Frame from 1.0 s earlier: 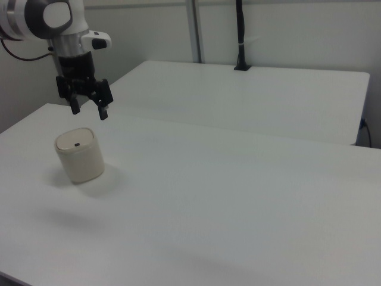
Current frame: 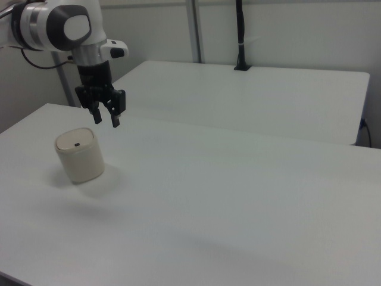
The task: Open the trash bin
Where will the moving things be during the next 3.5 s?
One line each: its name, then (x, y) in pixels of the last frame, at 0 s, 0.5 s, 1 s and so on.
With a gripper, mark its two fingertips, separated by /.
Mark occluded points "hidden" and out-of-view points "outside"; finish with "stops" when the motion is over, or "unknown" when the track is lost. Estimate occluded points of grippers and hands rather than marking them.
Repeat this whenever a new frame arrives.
cream trash bin lid: (74, 139) (74, 139) (74, 139) (74, 139) (74, 139) (74, 136) (70, 127) (67, 119)
gripper: (117, 126)/(100, 122) (94, 120)/(93, 120) (74, 131)/(74, 131) (75, 137)/(74, 137) (77, 144)/(77, 144) (75, 138)/(75, 138) (83, 119)/(67, 121) (102, 112)/(78, 109)

